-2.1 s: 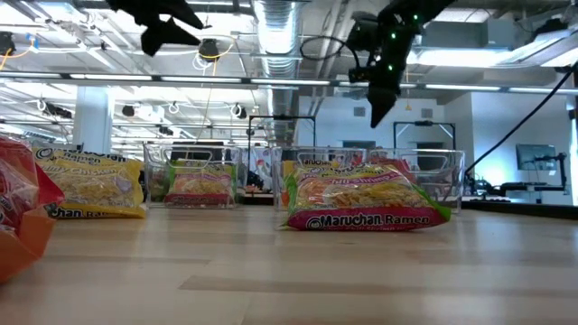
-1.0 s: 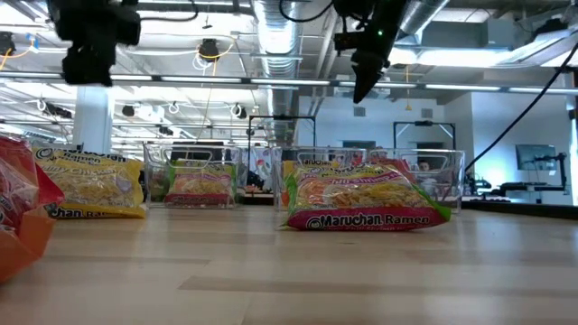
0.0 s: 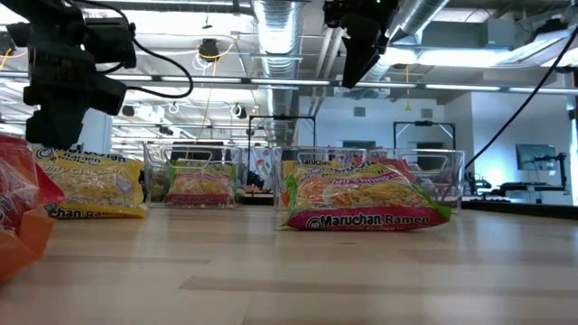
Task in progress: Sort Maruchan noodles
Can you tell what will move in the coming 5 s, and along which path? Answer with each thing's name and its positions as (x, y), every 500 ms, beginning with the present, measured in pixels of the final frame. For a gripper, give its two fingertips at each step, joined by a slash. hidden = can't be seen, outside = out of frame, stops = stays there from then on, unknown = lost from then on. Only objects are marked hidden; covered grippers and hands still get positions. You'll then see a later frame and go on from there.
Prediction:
yellow creamy chicken ramen packet: (88, 183) (88, 183) (88, 190) (101, 191) (128, 182) (137, 175) (143, 179) (146, 178) (148, 176) (152, 175) (154, 182)
robot's left gripper: (65, 157)/(69, 142) (69, 164)/(73, 150) (60, 179)/(62, 168) (85, 170)/(85, 169) (128, 148)/(128, 148) (139, 131)/(139, 131) (143, 139)/(143, 139) (152, 132)/(152, 132) (157, 125)/(157, 125) (167, 118)/(167, 118) (173, 117)/(173, 117)
robot's right gripper: (344, 87)/(349, 88) (344, 86)/(349, 88) (343, 86)/(349, 88) (342, 85)/(349, 88) (341, 49)/(346, 67) (307, 38)/(313, 62) (280, 38)/(286, 63) (235, 71)/(246, 92) (215, 93)/(226, 114) (203, 110)/(214, 134) (211, 129)/(219, 147)

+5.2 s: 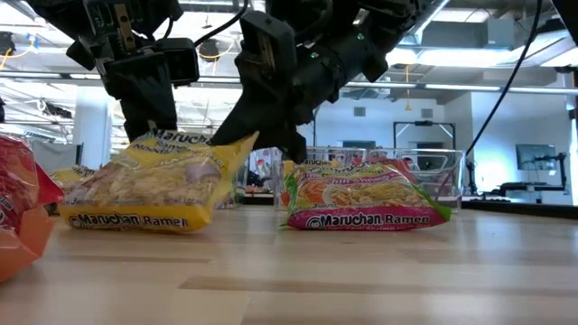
yellow creamy chicken ramen packet: (155, 184) (168, 181) (246, 125) (292, 103) (315, 108) (316, 150) (312, 176) (319, 179) stops
robot's left gripper: (174, 116)/(174, 116) (215, 78)/(215, 78) (258, 16)/(258, 16) (264, 15)/(264, 15) (258, 48)/(258, 48) (253, 58)/(253, 58) (251, 63)/(251, 63) (250, 64)/(250, 64) (249, 66)/(252, 59) (241, 46)/(244, 32) (223, 41)/(226, 26)
robot's right gripper: (216, 138)/(221, 148) (225, 134)/(226, 135) (268, 83)/(268, 83) (306, 62)/(306, 62) (328, 83)/(328, 83) (323, 119)/(323, 119) (319, 152)/(319, 152) (325, 153)/(325, 153) (320, 119)/(322, 122) (350, 92)/(349, 105) (375, 81)/(374, 105)

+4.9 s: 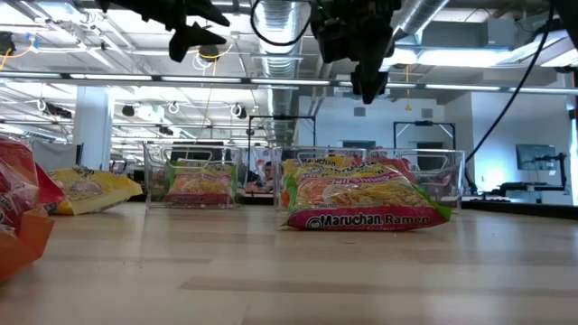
pink and green chili shrimp ramen packet: hidden hidden hidden hidden hidden hidden hidden hidden hidden (571, 168) (560, 152)
robot's left gripper: (226, 40)/(229, 25) (220, 43)/(222, 26) (218, 46)/(220, 30) (218, 48)/(219, 31) (217, 52)/(220, 36) (217, 54)/(220, 38) stops
robot's right gripper: (368, 80)/(368, 102) (471, 106)/(459, 132) outside outside outside outside outside outside outside outside outside

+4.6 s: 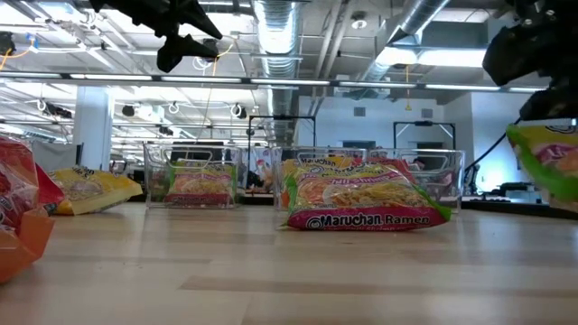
pink and green chili shrimp ramen packet: (571, 168) (542, 140) (454, 90) (372, 73) (330, 75) (298, 69) (291, 66) (287, 65) (283, 63) (283, 65) (269, 69)
robot's left gripper: (217, 53)/(221, 37) (217, 57)/(222, 41) (214, 65)/(222, 45) (243, 62)/(250, 38) (262, 63)/(267, 38) (267, 58)/(272, 30) (267, 58)/(272, 29) (267, 57)/(272, 30) (269, 50)/(270, 41) (269, 49)/(270, 41) (260, 51)/(260, 51)
robot's right gripper: outside outside (451, 68)/(451, 68) (388, 63)/(388, 63) (343, 65)/(343, 66) (313, 62)/(313, 62) (304, 53)/(304, 53) (299, 45)/(299, 45) (300, 47)/(300, 47) (299, 45)/(300, 50) (306, 36)/(309, 46)

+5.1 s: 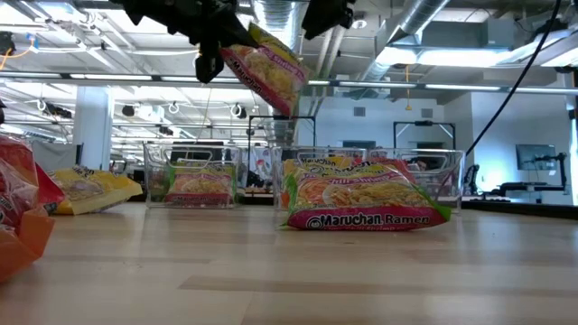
pink and green chili shrimp ramen packet: (266, 70) (226, 51) (215, 104) (203, 143) (204, 165) (204, 172) (203, 174) (202, 177) (198, 181) (195, 185) (195, 185)
robot's left gripper: (256, 48)/(256, 48) (216, 32)/(216, 31) (204, 88)/(204, 88) (195, 125)/(195, 125) (202, 149)/(202, 148) (200, 155)/(200, 155) (197, 160)/(197, 159) (196, 160)/(201, 153) (194, 150)/(201, 140) (196, 99)/(201, 87) (207, 0)/outside
robot's right gripper: (304, 29)/(307, 39) (325, 8)/(327, 19) (332, 2)/(334, 13) (333, 2)/(335, 13) (333, 3)/(335, 14) (333, 3)/(335, 14) (333, 3)/(335, 14) (333, 3)/(335, 14) (338, 5)/(340, 16) (347, 7)/(347, 18) (374, 4)/(368, 21)

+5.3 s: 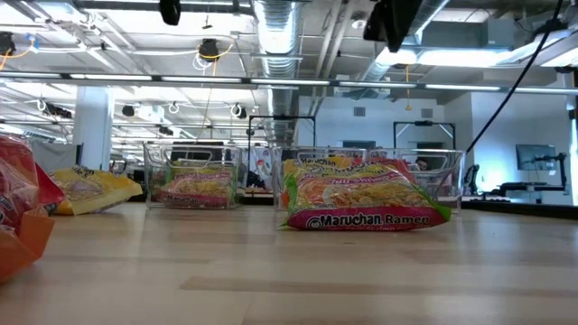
red and orange ramen packet: (14, 209) (14, 209) (14, 209) (14, 209) (14, 209) (14, 209) (14, 209) (14, 209) (11, 211) (11, 212) (60, 194)
robot's right gripper: (402, 35)/(394, 52) (426, 16)/(414, 45) outside/(409, 23) outside/(406, 8) outside outside outside outside outside outside outside

